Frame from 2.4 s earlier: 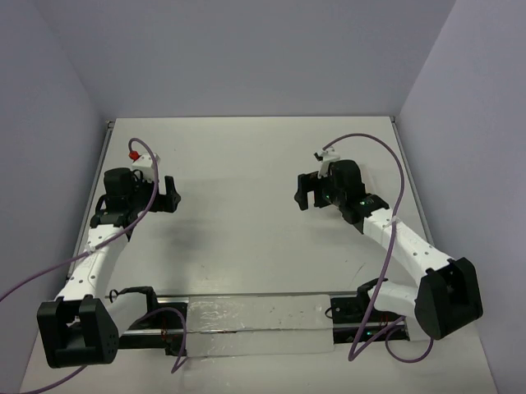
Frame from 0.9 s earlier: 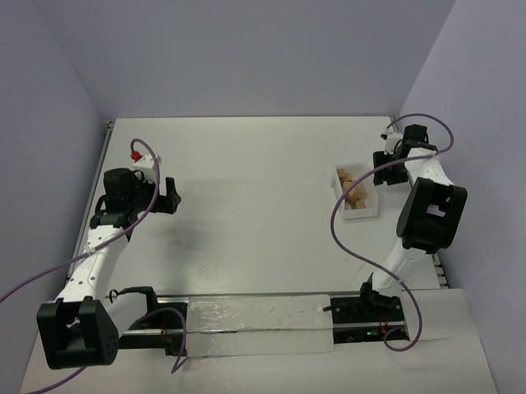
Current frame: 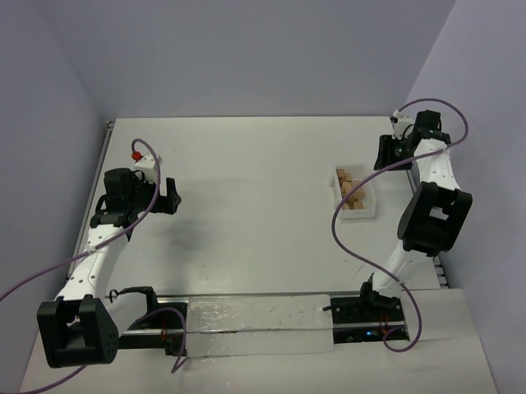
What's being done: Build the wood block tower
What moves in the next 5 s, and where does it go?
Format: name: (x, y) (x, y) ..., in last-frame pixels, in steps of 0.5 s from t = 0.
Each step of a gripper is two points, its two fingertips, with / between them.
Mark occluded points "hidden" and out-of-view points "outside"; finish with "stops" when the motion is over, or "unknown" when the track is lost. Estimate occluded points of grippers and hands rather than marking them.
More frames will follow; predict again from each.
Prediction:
translucent white plastic bin: (353, 192) (353, 192) (357, 184) (315, 167) (279, 180) (261, 193) (261, 199) (261, 197) (258, 194) (256, 190) (259, 186)
small wooden cube: (340, 174) (340, 173) (344, 167) (310, 149) hidden hidden hidden hidden hidden hidden (233, 194)
small wooden cube: (346, 178) (345, 178) (350, 170) (316, 145) hidden hidden hidden hidden hidden hidden hidden
small wooden cube: (347, 188) (346, 187) (349, 179) (319, 159) hidden hidden hidden hidden hidden hidden (239, 221)
small wooden cube: (356, 185) (355, 185) (359, 177) (327, 153) hidden hidden hidden hidden hidden hidden hidden
small wooden cube: (346, 205) (345, 205) (348, 198) (320, 183) hidden hidden hidden hidden hidden hidden hidden
small wooden cube: (358, 204) (357, 205) (361, 198) (336, 177) hidden hidden (276, 209) (276, 206) hidden hidden hidden
small wooden cube: (344, 194) (344, 193) (346, 187) (315, 167) hidden hidden hidden hidden hidden hidden hidden
long brown wooden block: (351, 198) (349, 198) (353, 191) (325, 172) hidden hidden hidden hidden hidden hidden hidden
small wooden cube: (351, 190) (350, 191) (353, 183) (322, 165) hidden hidden hidden hidden hidden hidden hidden
small wooden cube: (359, 193) (357, 193) (361, 185) (330, 160) hidden hidden hidden (246, 244) stops
left gripper: (170, 179)/(157, 180) (171, 179)/(158, 180) (171, 179)/(158, 180) (165, 176)/(152, 177) (154, 170)/(141, 173) (146, 166)/(133, 171) stops
right gripper: (376, 169)/(388, 169) (366, 195)/(373, 194) (367, 192)/(372, 191) (329, 174)/(334, 172) (294, 180)/(300, 179) (271, 186)/(276, 185) (266, 187)/(269, 187) (265, 183)/(268, 183) (263, 180)/(267, 180) (261, 177)/(265, 177) (264, 172)/(268, 172)

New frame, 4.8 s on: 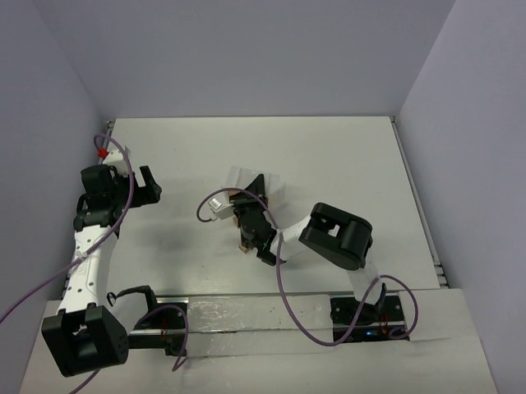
translucent white plastic bin: (255, 188) (264, 183) (277, 169) (293, 151) (352, 159) (382, 156) (376, 164) stops
small wooden cube: (233, 194) hidden hidden (206, 213) stops
left gripper: (144, 167)/(131, 172) (144, 166)/(131, 171) (145, 166)/(132, 171) (146, 167)/(133, 171) (148, 168)/(135, 172) (150, 169)/(136, 173) (150, 169)/(136, 173) (150, 170)/(137, 174) (151, 172)/(137, 177) (152, 175)/(138, 180) (153, 176)/(139, 180)
right gripper: (260, 175)/(264, 175) (269, 169)/(272, 169) (283, 169)/(287, 168) (299, 170)/(305, 168) (362, 164)/(367, 163) (393, 161)/(398, 159) (383, 171)/(395, 168) (368, 177)/(389, 172) (325, 201)/(341, 193) (282, 226)/(293, 213) (265, 227)/(276, 215)

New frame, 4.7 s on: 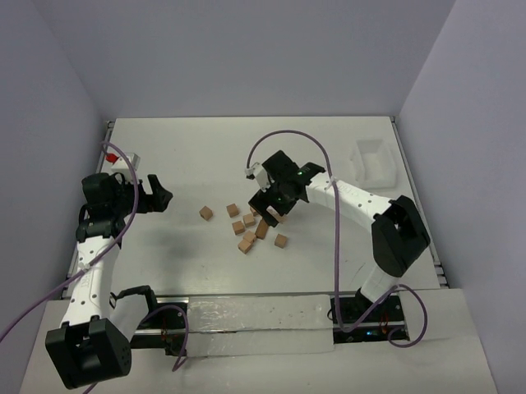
small wooden cube: (233, 210) (233, 210) (233, 210) (233, 210) (233, 210) (233, 210) (233, 211) (233, 211) (235, 214) (236, 219) (236, 220)
left gripper: (152, 175)/(138, 180) (154, 176)/(140, 181) (179, 182)/(165, 185) (201, 188)/(187, 188) (216, 187)/(203, 186) (227, 185)/(215, 183) (231, 197)/(221, 196) (235, 209)/(228, 209) (237, 214)/(230, 213) (238, 219)/(231, 218) (240, 214)/(226, 215)
right gripper: (274, 227)/(284, 214) (259, 228)/(270, 216) (266, 229)/(276, 217) (279, 223)/(291, 211) (291, 212)/(306, 203) stops

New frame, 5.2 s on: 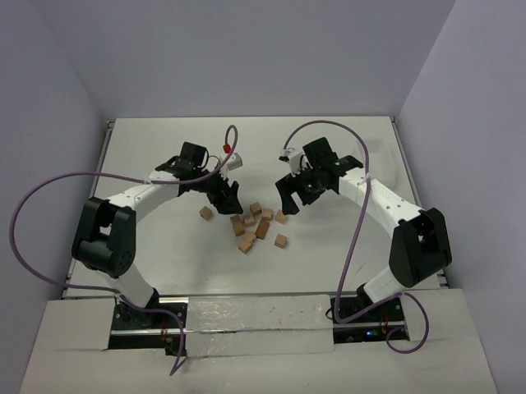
small wooden cube: (236, 221) (236, 221) hidden hidden hidden hidden hidden hidden hidden hidden (237, 192)
small wooden cube: (238, 229) (238, 229) (238, 229) (238, 229) hidden (238, 226) (237, 217) (237, 203) stops
left gripper: (242, 211)/(224, 213) (244, 199)/(230, 196) (249, 211)/(238, 203) (250, 214)/(240, 206) (252, 217)/(244, 210) (250, 214)/(244, 209) (248, 205)/(242, 200) (247, 189)/(240, 184) (247, 185)/(240, 180) (247, 183)/(238, 176) (206, 169)/(193, 165)
right gripper: (292, 214)/(307, 204) (292, 214)/(307, 204) (292, 214)/(307, 204) (292, 214)/(307, 204) (292, 214)/(307, 205) (292, 215)/(307, 205) (292, 215)/(307, 205) (294, 214)/(309, 205) (294, 214)/(310, 204) (294, 212)/(310, 203) (273, 210)/(287, 202)

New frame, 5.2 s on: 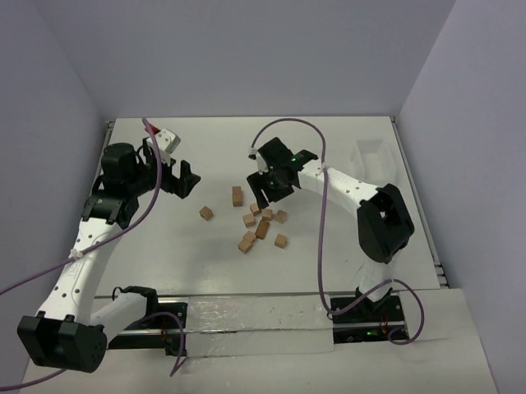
small wooden cube: (267, 214) (267, 214) (267, 214) (267, 215) (269, 215) (274, 216) (277, 216) stops
left gripper: (186, 162)/(171, 160) (179, 167)/(166, 169) stops
right gripper: (262, 209)/(275, 201) (256, 212)/(270, 206) (253, 210)/(265, 205) (252, 211)/(263, 207) (253, 214)/(264, 211) (257, 221)/(268, 218) (254, 223)/(269, 216) (246, 230)/(263, 218) (244, 243)/(256, 230) (240, 249)/(251, 235) (240, 251)/(250, 238)

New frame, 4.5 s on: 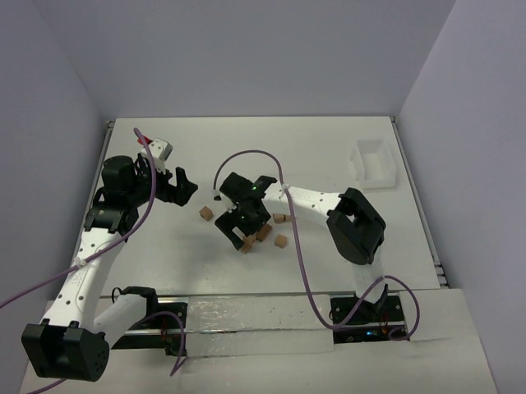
left gripper: (180, 168)/(167, 170) (180, 168)/(167, 170) (180, 168)/(167, 170) (180, 169)/(167, 170) (180, 169)/(166, 171) (178, 167)/(165, 169) (163, 156)/(150, 160) (152, 151)/(140, 155) stops
right gripper: (239, 250)/(251, 236) (240, 251)/(249, 238) (240, 252)/(248, 241) (241, 253)/(248, 243) (248, 249)/(252, 241) (256, 233)/(259, 224) (259, 201)/(260, 193) (256, 195)/(256, 187) (251, 195)/(252, 186) (249, 195)/(250, 186) (247, 196)/(248, 188)

